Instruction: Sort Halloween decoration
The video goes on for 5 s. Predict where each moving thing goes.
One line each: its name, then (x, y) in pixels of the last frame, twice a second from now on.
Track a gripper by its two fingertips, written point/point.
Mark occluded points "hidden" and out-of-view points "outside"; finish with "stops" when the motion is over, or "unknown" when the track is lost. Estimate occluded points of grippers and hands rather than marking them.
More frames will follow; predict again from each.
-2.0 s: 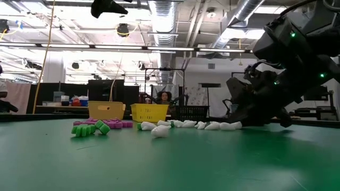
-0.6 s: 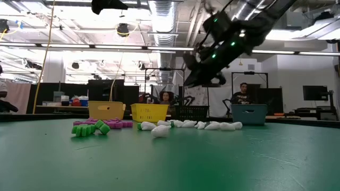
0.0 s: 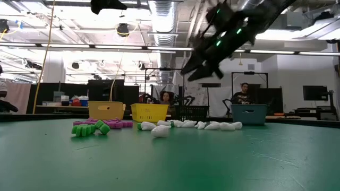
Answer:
robot's left gripper: (127, 8)/outside (128, 8)/outside (128, 8)/outside (128, 11)/(133, 1) (126, 13)/(132, 4) stops
robot's right gripper: (182, 73)/(188, 79) (234, 61)/(236, 67) (243, 91)/(243, 93) (236, 111)/(233, 111) (232, 114)/(227, 113) (236, 145)/(231, 143) (236, 148)/(235, 148) (225, 121)/(225, 121) (200, 85)/(200, 85) (181, 84)/(182, 84) (179, 91)/(183, 92)

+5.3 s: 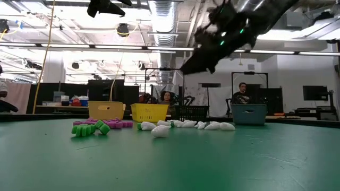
robot's right gripper: (181, 70)/(183, 73) (226, 70)/(228, 74) (219, 93)/(222, 94) (211, 117)/(214, 118) (213, 137)/(217, 137) (216, 140)/(217, 140) (212, 118)/(214, 119) (209, 85)/(210, 86) (195, 83)/(196, 83) (186, 96)/(188, 97) (187, 95)/(190, 96)

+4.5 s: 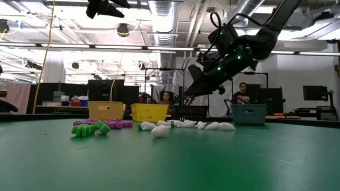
robot's left gripper: (124, 17)/(130, 8) (124, 17)/(130, 8) (125, 16)/(131, 8) (125, 16)/(131, 7) (123, 17)/(130, 9) (123, 18)/(129, 10) (123, 18)/(129, 11) (122, 20)/(128, 13) (121, 21)/(128, 14) stops
robot's right gripper: (186, 96)/(188, 97) (187, 95)/(190, 96) (185, 65)/(186, 68) (182, 82)/(181, 85) (197, 99)/(196, 100) (189, 112)/(188, 112) (187, 118)/(184, 117) (189, 100)/(186, 100) (201, 119)/(199, 119) (195, 115)/(195, 115) (192, 105)/(192, 105)

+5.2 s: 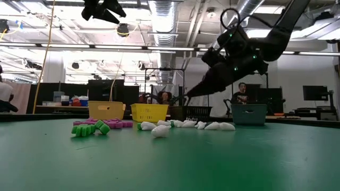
robot's right gripper: (188, 95)/(187, 96) (184, 114)/(183, 115) (188, 123)/(187, 123) (193, 129)/(191, 129) (194, 131)/(193, 131) (190, 106)/(190, 107) (189, 82)/(191, 83) (188, 94)/(190, 94) (190, 66)/(192, 68) (238, 58)/(238, 64) (234, 94)/(232, 96)

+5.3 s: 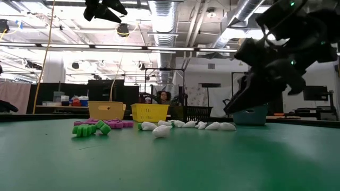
white ghost figure: (227, 127) (233, 127) (239, 127) hidden hidden hidden hidden (240, 125) hidden hidden hidden
robot's right gripper: (227, 112)/(224, 112) (225, 128)/(221, 127) (228, 106)/(225, 107) (237, 118)/(233, 117) (237, 111)/(232, 111) (238, 124)/(232, 123) (242, 149)/(238, 148) (232, 136)/(232, 136) (202, 93)/(202, 94) (185, 78)/(186, 79) (183, 93)/(188, 94)

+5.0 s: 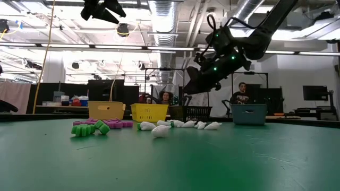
robot's left gripper: (119, 23)/(126, 17) (120, 22)/(126, 16) (121, 22)/(127, 15) (121, 22)/(127, 15) (123, 25)/(130, 19) (126, 30)/(134, 24) (127, 27)/(134, 21) stops
robot's right gripper: (183, 93)/(188, 94) (192, 50)/(194, 55) (218, 47)/(214, 55) (204, 66)/(195, 72) (227, 80)/(219, 84) (218, 106)/(210, 106) (217, 121)/(208, 120) (218, 126)/(209, 123) (218, 131)/(209, 128) (210, 138)/(206, 137) (209, 137)/(206, 137)

